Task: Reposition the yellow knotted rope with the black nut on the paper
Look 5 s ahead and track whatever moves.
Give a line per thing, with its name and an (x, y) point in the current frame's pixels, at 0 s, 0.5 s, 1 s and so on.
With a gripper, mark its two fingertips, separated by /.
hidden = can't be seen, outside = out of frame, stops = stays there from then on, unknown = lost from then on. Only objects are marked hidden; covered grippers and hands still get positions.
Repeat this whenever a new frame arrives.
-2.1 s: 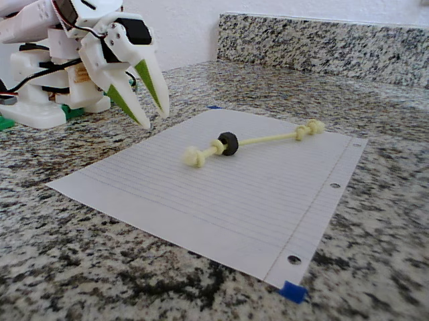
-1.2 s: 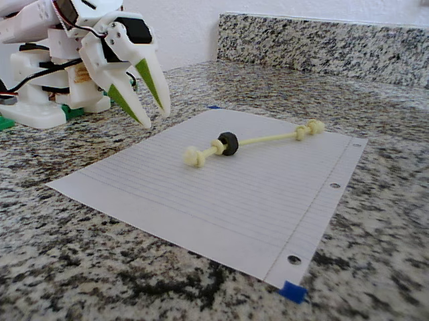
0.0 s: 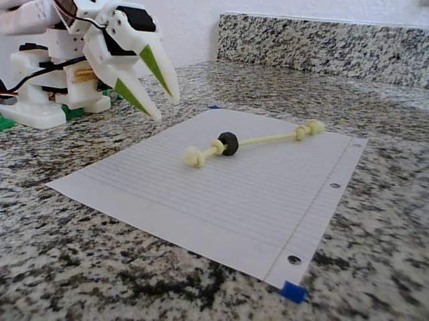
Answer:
yellow knotted rope with black nut: (249, 142) (249, 142) (249, 142) (249, 142) (249, 142) (249, 141) (248, 141) (229, 138) (183, 131) (157, 127) (176, 133)
white gripper with green tape: (160, 120)/(177, 104) (163, 120)/(182, 106) (166, 119)/(187, 109) (171, 131)/(193, 124) (179, 150)/(201, 146) (184, 161)/(204, 160) (183, 161)/(201, 161) (169, 144)/(186, 142) (124, 93)/(137, 88) (107, 59)/(117, 51) (154, 68)/(166, 60)

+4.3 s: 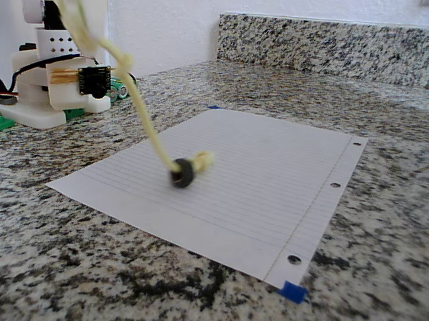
yellow knotted rope with black nut: (149, 125) (168, 131) (188, 137) (207, 142) (207, 137) (203, 140) stops
white gripper with green tape: (88, 55)/(98, 47) (135, 64)/(146, 56) (182, 74)/(195, 66) (229, 84)/(243, 75) (226, 94)/(240, 85) (219, 96)/(246, 83) (210, 101)/(245, 85) (196, 115)/(230, 103) (178, 141)/(203, 139) (172, 154)/(194, 158) (173, 159)/(196, 165)

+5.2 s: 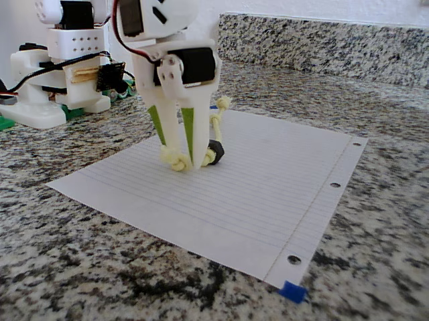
yellow knotted rope with black nut: (202, 142) (203, 142) (204, 142) (201, 142) (200, 124) (202, 95) (195, 84) (174, 100) (176, 111) (215, 115) (242, 122)
white gripper with green tape: (174, 160)/(196, 169) (173, 161)/(194, 169) (172, 162)/(191, 170) (168, 162)/(184, 171) (161, 121)/(173, 128) (154, 55)/(164, 56) (148, 14)/(156, 12) (143, 10)/(152, 7) (159, 25)/(169, 21) (207, 69)/(220, 62) (234, 94)/(256, 80)

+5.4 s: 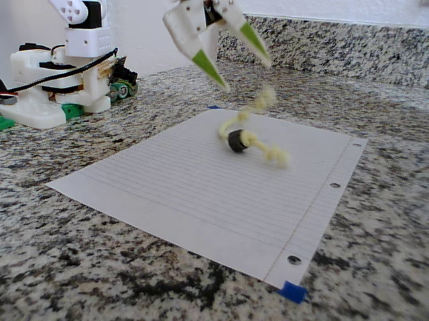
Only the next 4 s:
white gripper with green tape: (229, 91)/(269, 67) (208, 95)/(243, 73) (187, 99)/(216, 78) (167, 103)/(189, 84) (160, 115)/(182, 99) (155, 125)/(176, 112) stops

